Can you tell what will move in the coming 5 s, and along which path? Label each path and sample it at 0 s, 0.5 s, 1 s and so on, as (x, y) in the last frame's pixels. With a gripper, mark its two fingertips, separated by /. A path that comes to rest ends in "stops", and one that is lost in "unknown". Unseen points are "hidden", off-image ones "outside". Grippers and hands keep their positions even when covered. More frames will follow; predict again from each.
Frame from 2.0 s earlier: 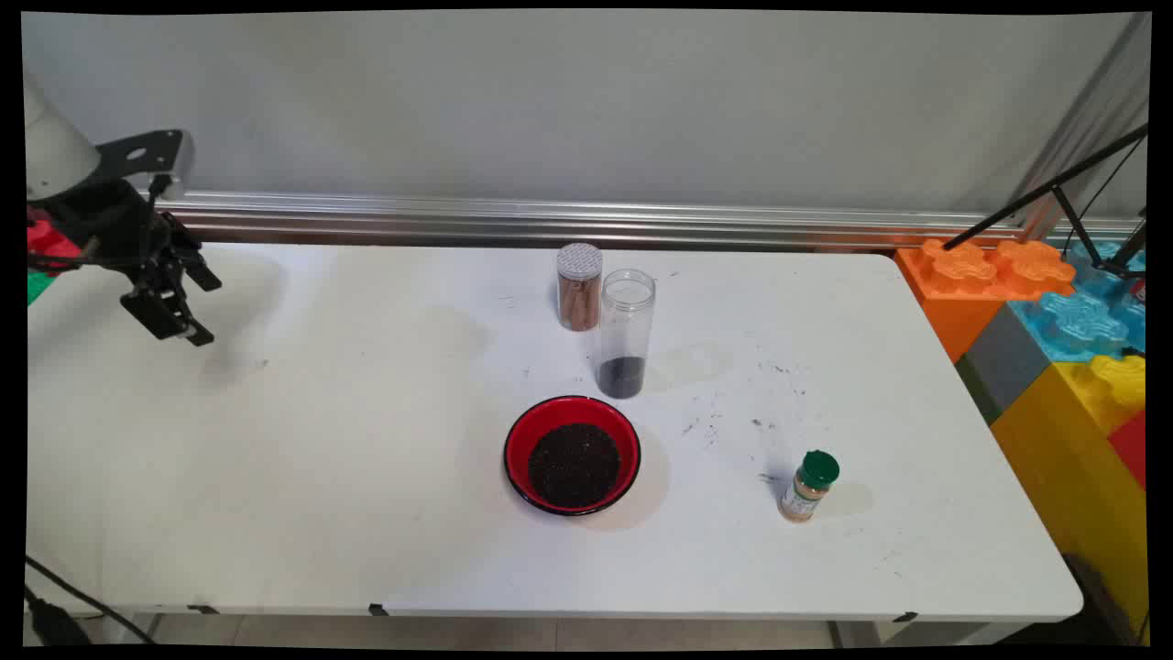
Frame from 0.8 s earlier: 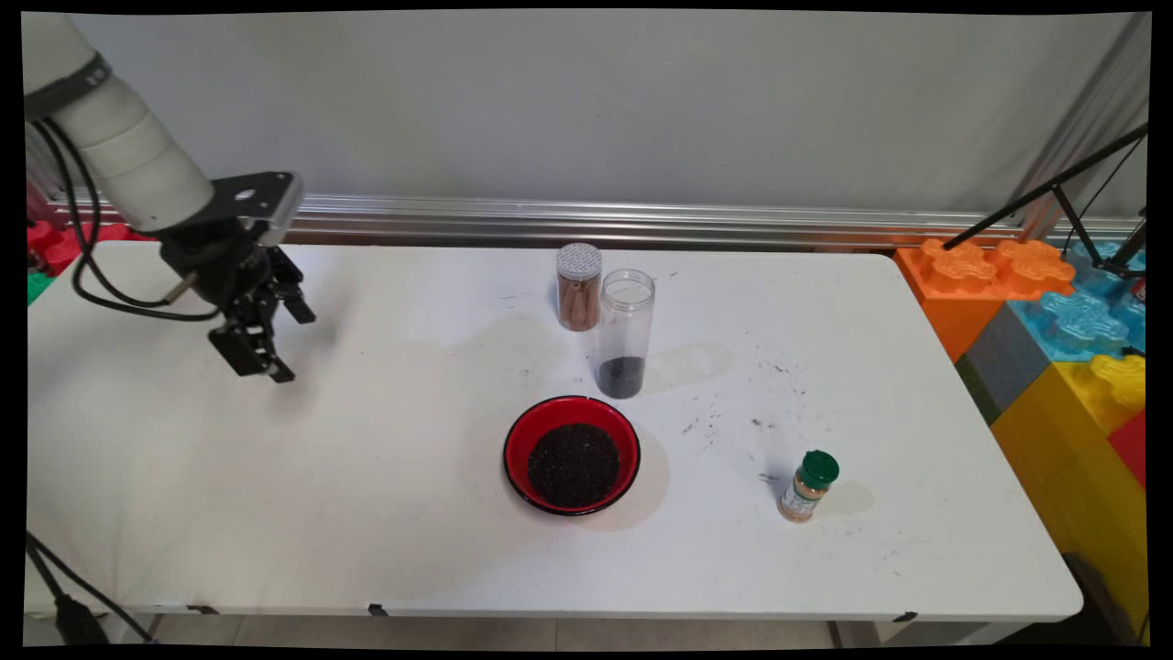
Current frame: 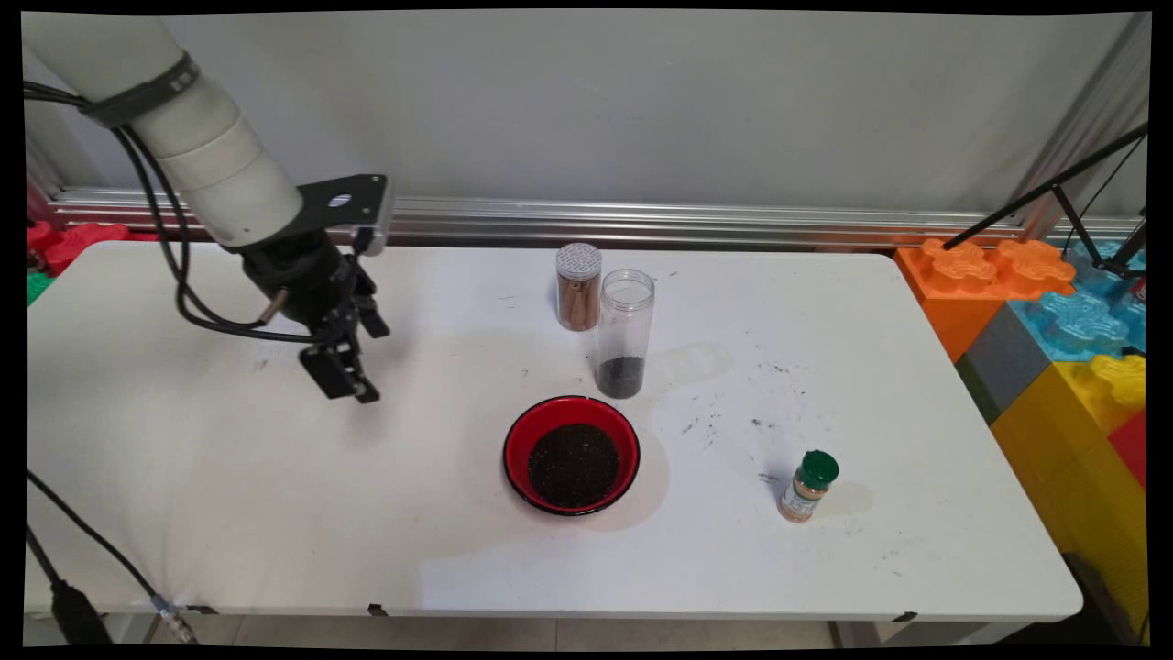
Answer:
black two-finger gripper: (383, 334)/(372, 400) (459, 329)/(456, 391) (514, 303)/(514, 357) (530, 286)/(529, 335) (540, 295)/(536, 341) (559, 297)/(554, 343) (579, 299)/(572, 345) (597, 289)/(590, 339) (610, 286)/(609, 335) (617, 287)/(615, 338) (624, 290)/(621, 341)

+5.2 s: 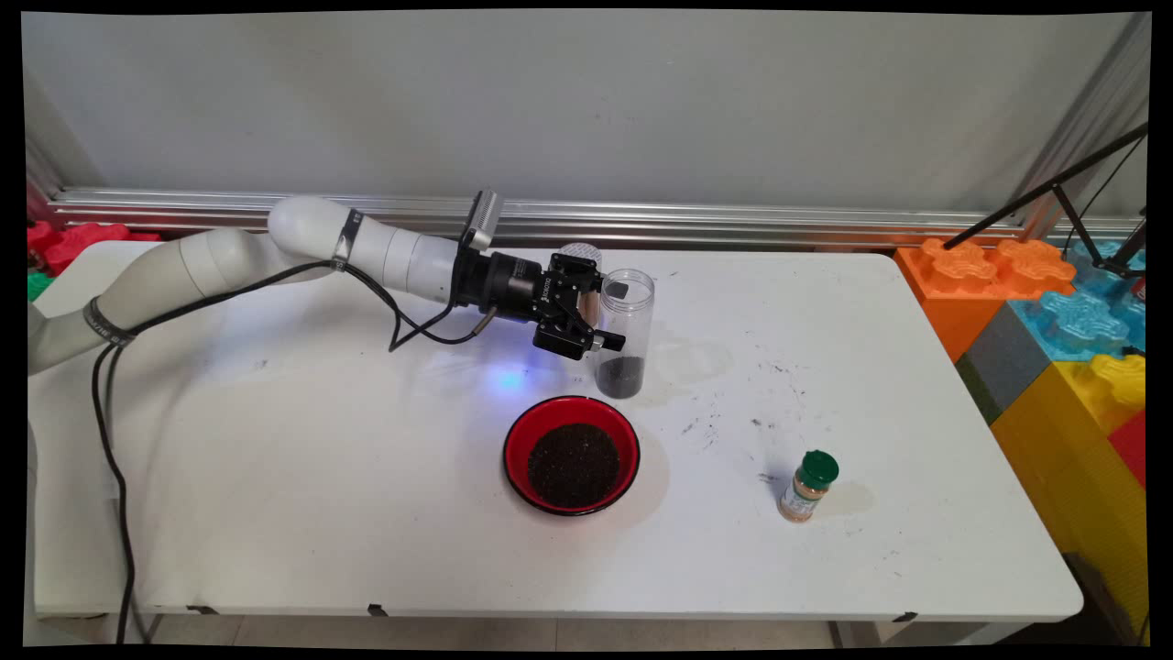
clear plastic jar: (625, 334) (625, 334) (625, 334) (625, 334) (623, 332) (624, 325) (630, 310) (643, 284) (646, 277) (639, 283) (631, 293)
black two-finger gripper: (627, 292)/(623, 343) (634, 293)/(630, 346) (640, 293)/(640, 346) (643, 294)/(644, 346) (645, 301)/(647, 337) (646, 294)/(648, 331) (653, 280)/(656, 317) (666, 254)/(672, 291) (671, 250)/(676, 287) (669, 264)/(663, 306) (667, 281)/(649, 330)

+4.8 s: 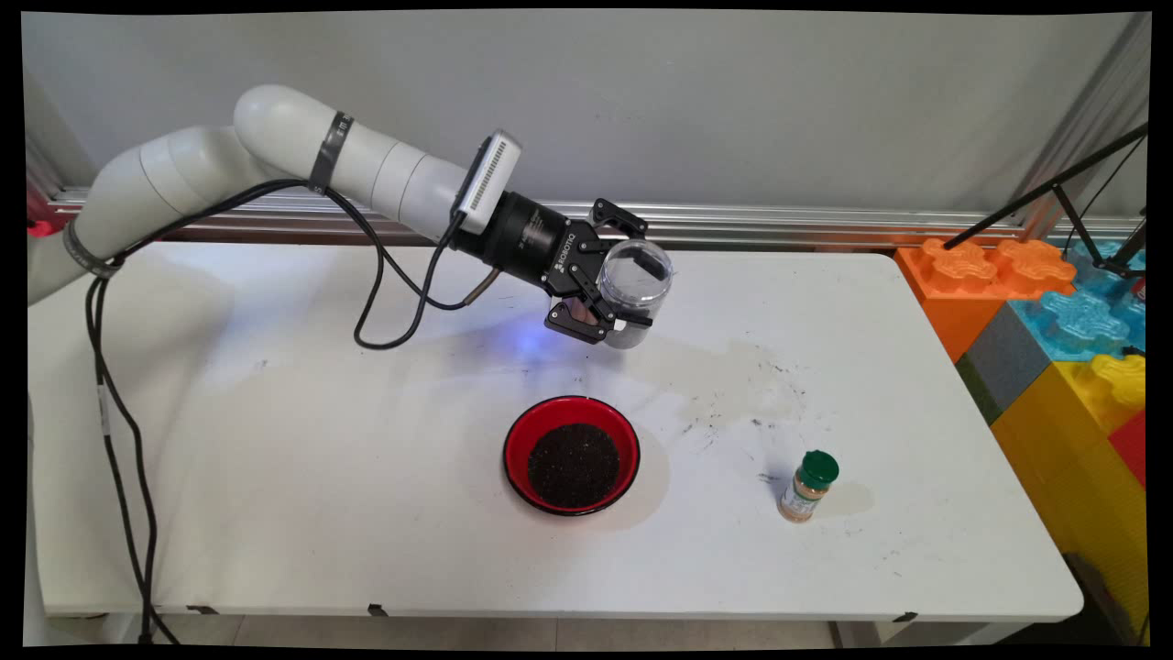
clear plastic jar: (632, 290) (628, 298) (614, 319) (608, 324) (607, 325) (609, 325) (611, 324) (615, 322) (618, 321) stops
black two-finger gripper: (665, 277)/(653, 323) (668, 288)/(644, 340) (654, 315)/(623, 346) (642, 329)/(611, 359) (633, 338)/(606, 361) (629, 345)/(605, 359) (625, 350)/(607, 357) (627, 352)/(611, 355) (629, 354)/(614, 354) stops

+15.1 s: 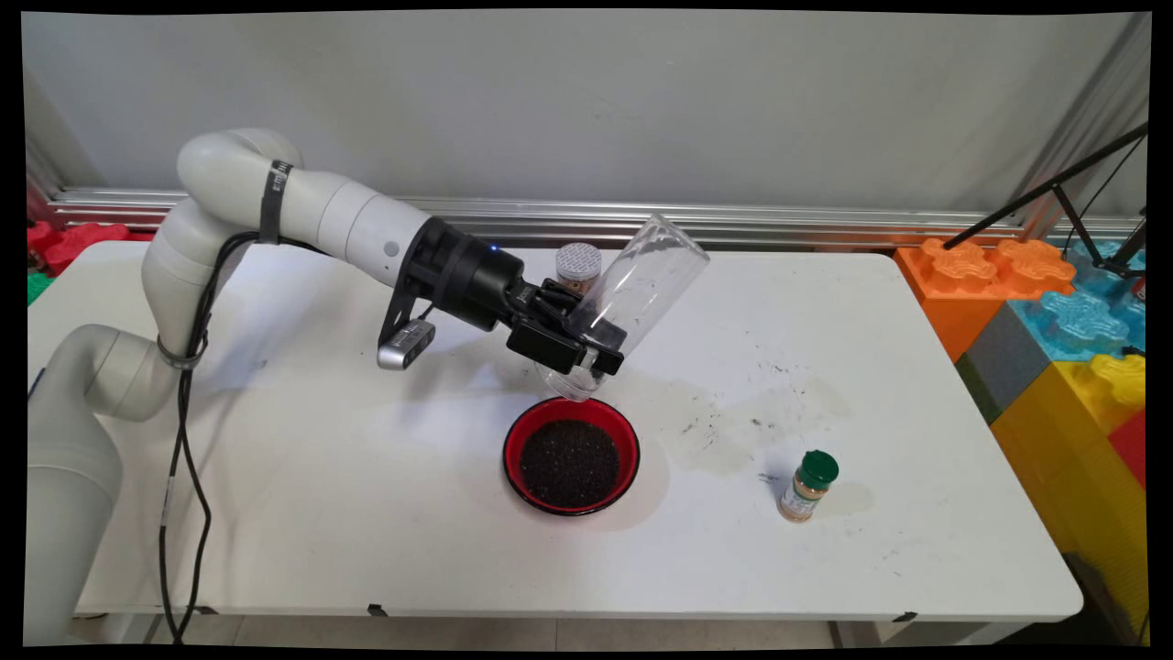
clear plastic jar: (625, 302) (625, 302) (624, 304) (622, 306) (620, 309) (613, 313) (603, 319) (591, 325) (584, 323) (577, 314) (577, 302)
black two-finger gripper: (618, 367)/(625, 337) (616, 367)/(623, 337) (618, 364)/(622, 339) (620, 360)/(621, 341) (621, 358)/(618, 344) (617, 359)/(609, 349) (612, 359)/(597, 356) (611, 350)/(585, 363) (612, 337)/(580, 361) (611, 321)/(579, 352) (614, 302)/(585, 339)

